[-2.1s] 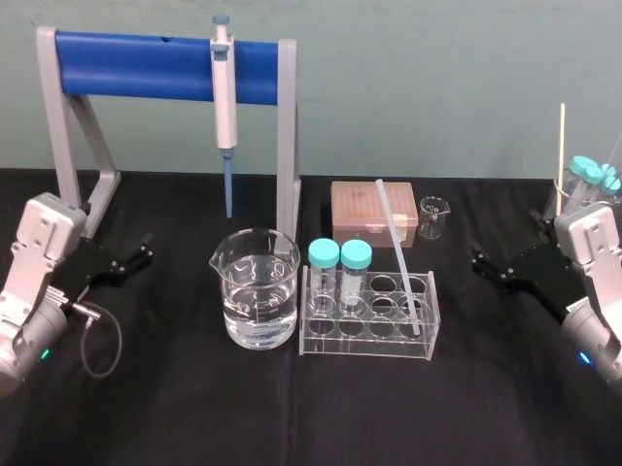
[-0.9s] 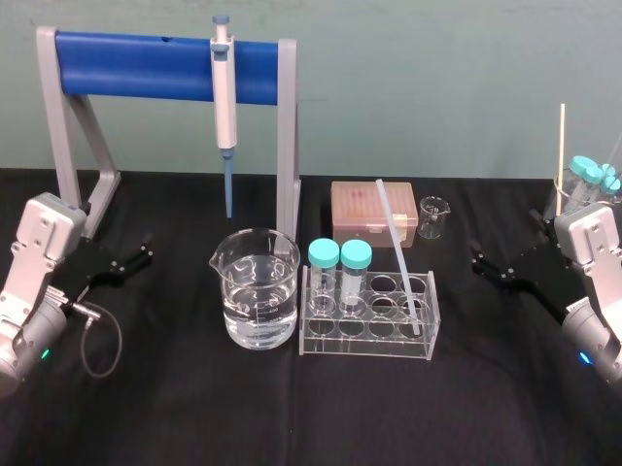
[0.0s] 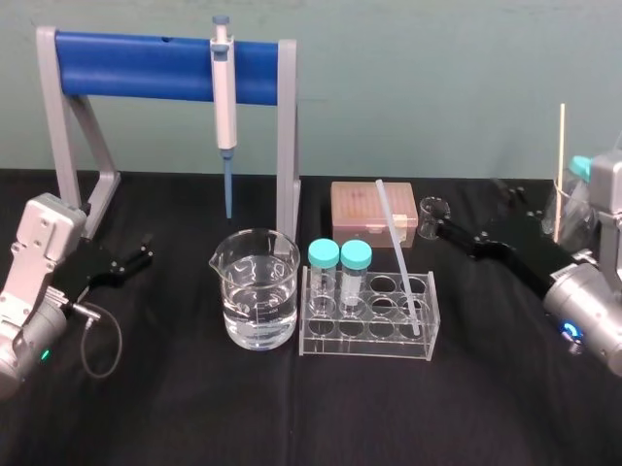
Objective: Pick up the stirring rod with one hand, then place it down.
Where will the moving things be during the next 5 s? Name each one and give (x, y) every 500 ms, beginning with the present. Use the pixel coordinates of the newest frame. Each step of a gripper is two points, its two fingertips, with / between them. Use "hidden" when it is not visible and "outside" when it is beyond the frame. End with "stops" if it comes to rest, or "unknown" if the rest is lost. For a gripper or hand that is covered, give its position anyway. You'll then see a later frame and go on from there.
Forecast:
white stirring rod: (398, 257) (398, 257) (398, 257) (398, 257) (398, 257) (398, 257) (399, 257) (401, 256) (402, 253) (420, 218) (441, 174)
robot's right gripper: (433, 203)/(486, 183) (369, 209)/(417, 184) (363, 208)/(411, 185) (356, 210)/(403, 189) (357, 219)/(404, 199) (357, 223)/(404, 202) (364, 219)/(395, 205) (377, 215)/(387, 210) (381, 214)/(385, 212) (386, 195)/(391, 192) (418, 131)/(423, 128)

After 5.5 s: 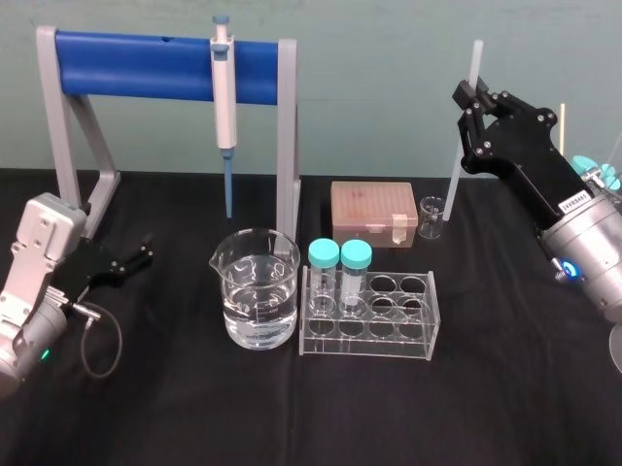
white stirring rod: (463, 131) (461, 137) (459, 143) (457, 147) (454, 149) (452, 151) (451, 154) (450, 157) (431, 198) (424, 205) (419, 206)
robot's right gripper: (457, 83)/(463, 81) (455, 90)/(461, 88) (453, 96)/(459, 93) (450, 100)/(455, 97) (446, 102)/(452, 99) (444, 102)/(450, 100) (443, 105)/(449, 103) (441, 111)/(447, 109) (418, 156)/(423, 154) (414, 163)/(419, 161) (408, 163)/(413, 161)

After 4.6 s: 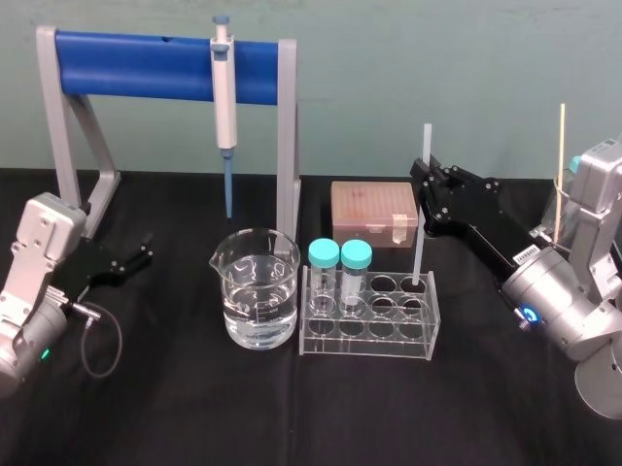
white stirring rod: (423, 205) (418, 206) (414, 217) (411, 227) (408, 234) (407, 242) (406, 252) (405, 252) (399, 257) stops
robot's right gripper: (413, 161)/(418, 159) (407, 163)/(412, 161) (402, 175)/(407, 172) (399, 183)/(404, 181) (394, 191)/(399, 189) (394, 199)/(398, 197) (390, 209)/(395, 207) (387, 207)/(397, 202) (375, 210)/(406, 195) (375, 195)/(423, 173) (457, 190)/(513, 182)

